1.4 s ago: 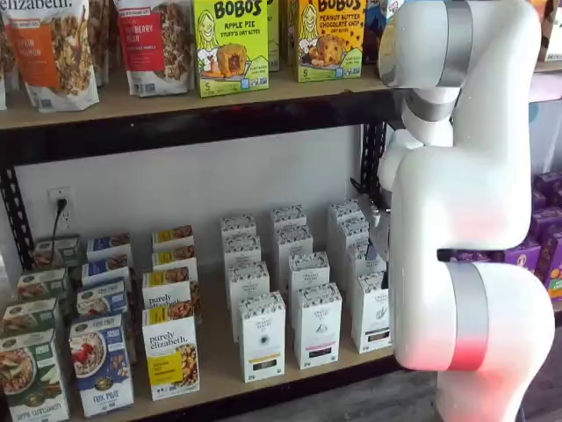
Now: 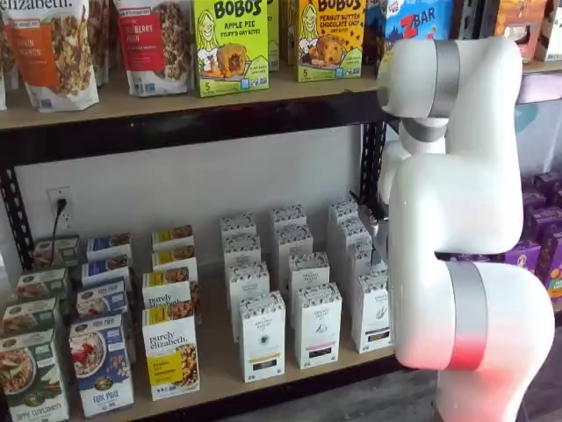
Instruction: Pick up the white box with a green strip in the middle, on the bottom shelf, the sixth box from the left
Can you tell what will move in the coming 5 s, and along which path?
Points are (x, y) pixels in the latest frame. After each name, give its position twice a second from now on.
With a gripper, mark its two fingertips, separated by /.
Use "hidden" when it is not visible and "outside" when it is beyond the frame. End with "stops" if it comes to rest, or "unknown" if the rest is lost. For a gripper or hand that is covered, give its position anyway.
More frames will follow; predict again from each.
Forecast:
white box with green strip: (374, 312) (374, 312) (374, 312) (374, 312) (374, 312) (374, 312) (374, 314) (375, 318) (378, 324) (385, 323) (393, 317)
robot gripper: (394, 286)/(419, 281) (389, 292)/(413, 288) (385, 299)/(408, 294) (384, 304)/(405, 300) (383, 308)/(403, 303) (385, 309)/(400, 305) (382, 310)/(399, 306) (383, 312)/(400, 309) (386, 317)/(404, 314) (394, 315)/(411, 312) (402, 309)/(420, 306)

